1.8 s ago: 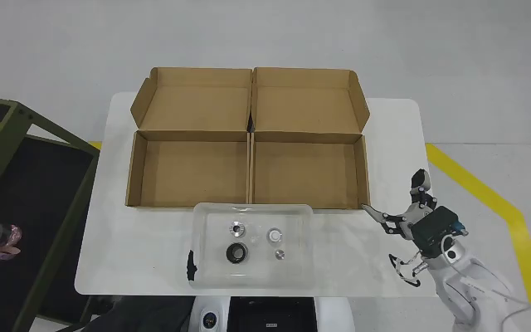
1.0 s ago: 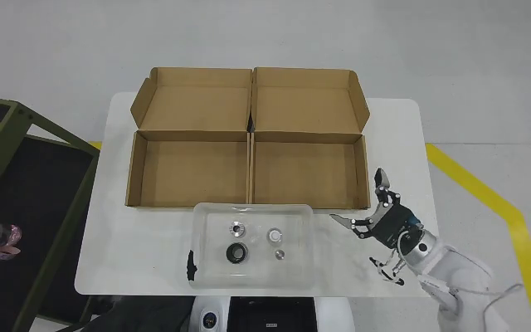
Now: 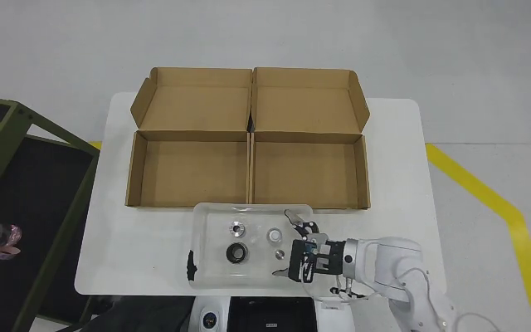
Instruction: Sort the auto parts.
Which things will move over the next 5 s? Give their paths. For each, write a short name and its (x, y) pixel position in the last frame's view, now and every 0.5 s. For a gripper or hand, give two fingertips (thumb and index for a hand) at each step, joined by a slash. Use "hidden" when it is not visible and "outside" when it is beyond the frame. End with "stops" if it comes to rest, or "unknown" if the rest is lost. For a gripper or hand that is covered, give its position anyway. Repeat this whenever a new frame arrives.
white-capped plastic bottle: (275, 237) (275, 237) (275, 237) (275, 237) (275, 236) (272, 225) (274, 206) (275, 179) (275, 160) (274, 153) (274, 152)
robot's right gripper: (274, 276)/(284, 213) (269, 276)/(276, 216) (267, 272)/(274, 215) (264, 253)/(270, 221) (264, 243)/(267, 226) (263, 234)/(267, 214) (266, 214)/(271, 194) (267, 185)/(274, 167) (267, 160)/(274, 144) (265, 155)/(273, 141) (264, 155)/(271, 143)

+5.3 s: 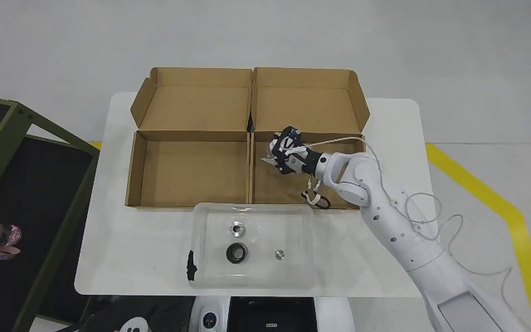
small silver-topped part: (280, 255) (280, 255) (280, 255) (280, 255) (280, 255) (280, 255) (280, 255) (280, 255) (280, 255) (275, 249) (268, 231)
robot's right gripper: (261, 160)/(275, 136) (260, 169)/(284, 118) (268, 201)/(289, 142) (269, 255)/(276, 192) (274, 273)/(273, 213) (278, 271)/(276, 214) (281, 275)/(277, 222) (280, 268)/(276, 231) (279, 261)/(276, 239) (274, 249)/(274, 242) (262, 235)/(262, 228)

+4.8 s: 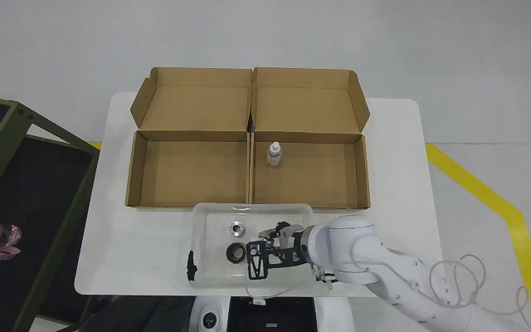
small silver-topped part: (268, 243) (267, 212) (283, 189) (293, 173) (296, 167) (296, 164) hidden hidden hidden hidden (295, 163)
robot's right gripper: (266, 244)/(265, 237) (264, 214)/(264, 207) (281, 190)/(283, 182) (290, 176)/(293, 168) (291, 169)/(293, 162) (288, 169)/(290, 163) (291, 168)/(292, 162) (293, 166)/(294, 161) (290, 172)/(295, 155) (290, 168)/(297, 145) (269, 199)/(275, 172)

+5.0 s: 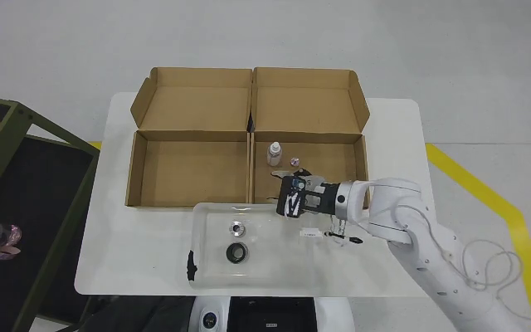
silver metal bushing: (237, 229) (237, 229) (237, 229) hidden hidden hidden hidden hidden (230, 227) (224, 217) (228, 190)
robot's right gripper: (269, 199)/(275, 172) (248, 228)/(250, 199) (230, 245)/(230, 217) (229, 242)/(228, 215) (232, 237)/(231, 211) (233, 241)/(232, 215) (233, 241)/(232, 215) (231, 235)/(230, 221) (225, 235)/(224, 219) (216, 228)/(217, 210) (219, 198)/(222, 180)

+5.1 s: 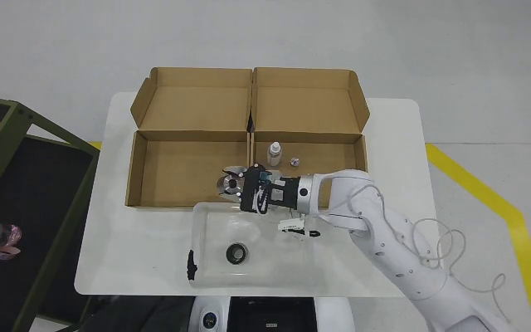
silver metal bushing: (229, 184) (231, 168) hidden hidden hidden hidden hidden hidden (232, 159) stops
white handheld controller: hidden (80, 330) (83, 323) (85, 316) (88, 308) (85, 311) (82, 315) hidden hidden hidden hidden
human hand: outside outside outside outside (73, 308)/(105, 300) (70, 313)/(103, 304) (66, 318)/(101, 308) outside outside outside outside
robot's right gripper: (220, 192)/(224, 174) (222, 173)/(227, 156) (217, 171)/(221, 156) (213, 174)/(216, 159) (217, 164)/(220, 151) (221, 165)/(224, 149) (220, 166)/(224, 144) (209, 180)/(212, 154) (211, 220)/(213, 190) (222, 256)/(220, 224) (228, 269)/(225, 235)

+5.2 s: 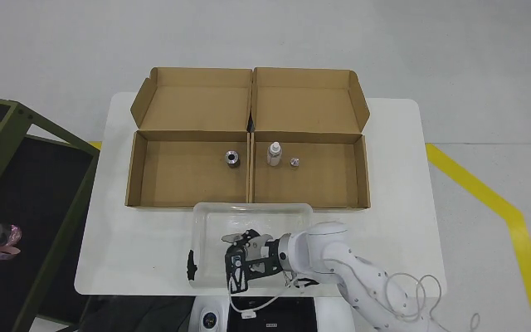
black bearing ring: (236, 253) (236, 253) (236, 253) (234, 253) (227, 251) (223, 237) (220, 220) (219, 204) (220, 191) (221, 179) (222, 172)
robot's right gripper: (230, 273)/(227, 234) (233, 272)/(230, 234) (234, 271)/(231, 235) (230, 268)/(228, 238) (223, 265)/(221, 240) (218, 251)/(217, 224) (215, 232)/(217, 204) (212, 218)/(216, 189) (213, 201)/(218, 173) (213, 186)/(219, 161) (217, 183)/(222, 160)

